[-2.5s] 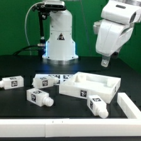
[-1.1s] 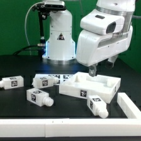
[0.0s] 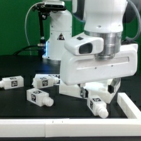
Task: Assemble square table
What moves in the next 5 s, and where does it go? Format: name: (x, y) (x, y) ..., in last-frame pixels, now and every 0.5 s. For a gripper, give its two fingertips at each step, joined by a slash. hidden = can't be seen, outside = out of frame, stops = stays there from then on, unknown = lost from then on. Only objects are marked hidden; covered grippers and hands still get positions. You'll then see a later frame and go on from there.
white table leg: (97, 106) (97, 106) (98, 104) (91, 86) (91, 78) (89, 76) (115, 71) (125, 74) (128, 78) (131, 85) (130, 89)
gripper: (87, 97)/(109, 93) (87, 108)/(109, 103) (93, 106)/(102, 104) (84, 83)/(91, 81) (85, 81)/(92, 79) (84, 78)/(91, 76) (115, 70)/(122, 69) (116, 73)/(124, 72) (123, 78)/(132, 77) (127, 84)/(136, 84) (126, 89)/(135, 89)

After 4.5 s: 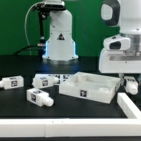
white table leg: (131, 85) (130, 89) (131, 91) (131, 91) (131, 91) (131, 91) (131, 91) (131, 91) (131, 91) (138, 92) (139, 92)
gripper: (127, 84)/(136, 84) (126, 89)/(135, 89) (120, 82)/(140, 81) (104, 72)/(125, 70) (96, 71)/(117, 70) (87, 72)/(108, 71) (66, 71)/(85, 72) (63, 75)/(80, 77) (71, 82)/(83, 85) (74, 83)/(76, 83) (67, 83)/(69, 84)

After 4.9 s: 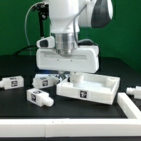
white square tabletop: (89, 87) (90, 87) (90, 89) (92, 92) (94, 98) (96, 104) (97, 107) (98, 108) stops
gripper: (67, 83)/(68, 83) (67, 84)/(68, 84) (64, 87)/(66, 87) (63, 92)/(64, 92) (62, 97)/(63, 96) (62, 105)/(64, 104) (62, 106)/(64, 106) (63, 109)/(65, 109) (67, 91)/(85, 90) (73, 84)/(98, 82) (102, 82)/(123, 78)

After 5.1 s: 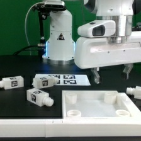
white table leg: (139, 92) (139, 92) (139, 92) (139, 92) (139, 93) (132, 90) (124, 85) (109, 80) (100, 81) (99, 82) (99, 82)
gripper: (101, 82)/(122, 79) (117, 82)/(137, 79) (128, 81)/outside (136, 90)/outside (132, 93)/outside (126, 86)/(133, 85) (115, 80)/(122, 78) (99, 75)/(107, 74) (94, 77)/(102, 76) (94, 78)/(102, 78) (92, 78)/(105, 78)

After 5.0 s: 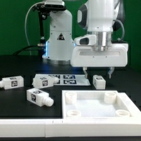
gripper: (92, 78)/(105, 78) (91, 76)/(108, 76) (95, 73)/(113, 72) (94, 74)/(113, 73) (97, 78)/(116, 76) (95, 79)/(114, 77) (93, 79)/(112, 79) (92, 79)/(111, 80) (93, 83)/(112, 82) (91, 79)/(109, 81) (91, 80)/(109, 82)

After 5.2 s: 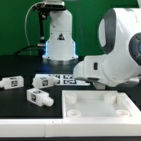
white table leg: (99, 82) (98, 80) (98, 77) (103, 69) (110, 60) (116, 60) (119, 65) (121, 69) (121, 69) (121, 71) (124, 75)
gripper: (89, 81)/(107, 83) (94, 82)/(102, 83) (96, 74)/(105, 74) (100, 63)/(110, 63) (103, 60)/(113, 59) (107, 56)/(119, 55) (115, 61)/(127, 61) (115, 61)/(127, 61) (115, 61)/(127, 61) (114, 59)/(128, 59) (118, 65)/(131, 64)

